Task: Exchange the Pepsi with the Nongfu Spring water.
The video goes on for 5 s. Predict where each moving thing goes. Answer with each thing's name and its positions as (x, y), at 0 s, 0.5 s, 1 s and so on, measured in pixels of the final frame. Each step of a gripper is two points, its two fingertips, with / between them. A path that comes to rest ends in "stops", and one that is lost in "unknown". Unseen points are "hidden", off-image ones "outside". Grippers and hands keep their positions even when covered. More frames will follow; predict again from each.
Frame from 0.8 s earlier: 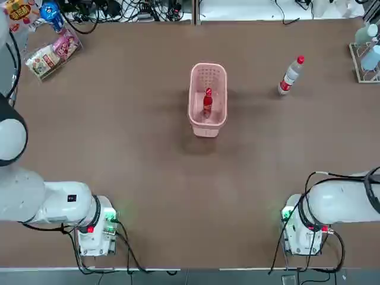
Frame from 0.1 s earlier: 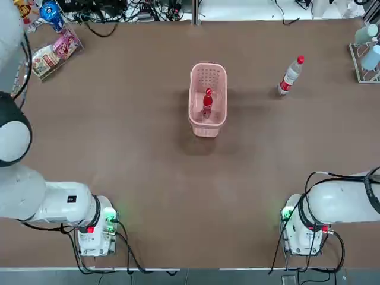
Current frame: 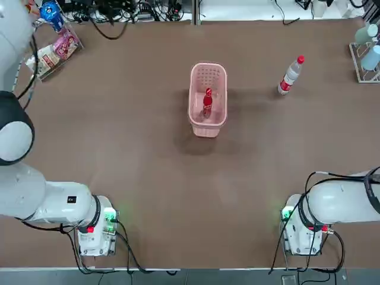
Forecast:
small red cola bottle: (208, 103) (208, 103) (208, 103) (208, 103) (208, 103) (208, 103) (208, 103) (207, 101) (196, 83) (177, 56) (145, 48)
clear water bottle with red cap: (290, 76) (290, 76) (290, 76) (290, 76) (290, 76) (290, 76) (290, 76) (290, 76) (285, 71) (275, 65) (253, 65)
left gripper: (111, 25)/(133, 23) (155, 51)/(177, 50) (171, 66)/(190, 65) (186, 80)/(204, 79) (202, 94)/(217, 94) (202, 95)/(216, 94) (204, 93)/(213, 93) (204, 91)/(211, 91) (192, 72)/(199, 72) (172, 41)/(180, 40) (137, 31)/(145, 30)
right gripper: (305, 9)/(328, 7) (297, 33)/(318, 31) (296, 43)/(314, 42) (295, 53)/(311, 53) (294, 63)/(307, 64) (294, 63)/(306, 64) (296, 62)/(304, 64) (296, 61)/(303, 63) (290, 56)/(297, 58) (279, 49)/(286, 51) (255, 46)/(264, 49)

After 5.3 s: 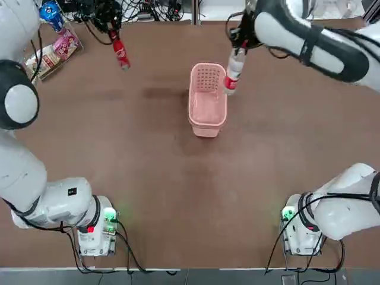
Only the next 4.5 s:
small red cola bottle: (119, 50) (119, 66) (118, 77) (119, 82) stops
clear water bottle with red cap: (235, 68) (209, 91) (206, 102) (207, 105) stops
left gripper: (109, 34)/(118, 33) (112, 55)/(119, 53) (111, 65)/(118, 63) (111, 72)/(119, 70) (105, 67)/(120, 65) (94, 43)/(114, 41) (67, 17)/(87, 14) (57, 14)/(76, 11) outside outside
right gripper: (236, 47)/(246, 49) (207, 75)/(216, 77) (202, 89)/(210, 89) (202, 91)/(212, 92) (204, 81)/(220, 81) (230, 45)/(251, 44) (286, 21)/(307, 16) (309, 14)/(330, 11) (315, 7)/(338, 5) (317, 4)/(340, 2)

